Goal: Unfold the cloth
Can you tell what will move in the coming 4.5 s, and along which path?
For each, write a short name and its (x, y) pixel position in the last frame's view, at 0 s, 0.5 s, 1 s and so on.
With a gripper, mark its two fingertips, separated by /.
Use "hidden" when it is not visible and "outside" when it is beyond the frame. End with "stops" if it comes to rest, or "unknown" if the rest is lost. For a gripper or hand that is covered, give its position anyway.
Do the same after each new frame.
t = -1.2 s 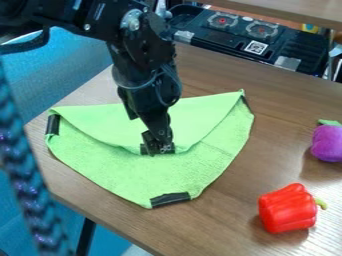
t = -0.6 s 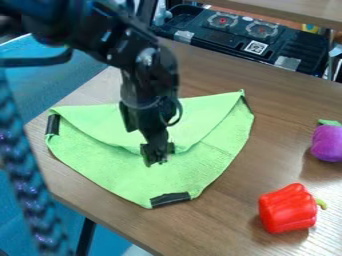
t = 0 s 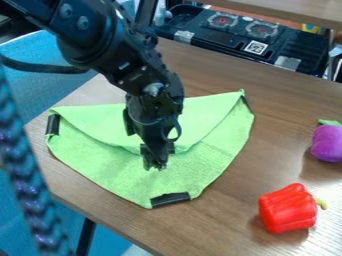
green cloth with black tape: (153, 143) (153, 143) (153, 143) (153, 143) (153, 142) (153, 141) (155, 137) (154, 131) (153, 122) (151, 125)
black robot gripper: (147, 170)/(161, 169) (151, 166)/(165, 167) (153, 163)/(169, 165) (155, 157)/(171, 159) (150, 135)/(163, 136) (146, 114)/(154, 114) (138, 94)/(144, 93) (139, 76)/(145, 74) (138, 60)/(144, 58) (131, 56)/(145, 63)

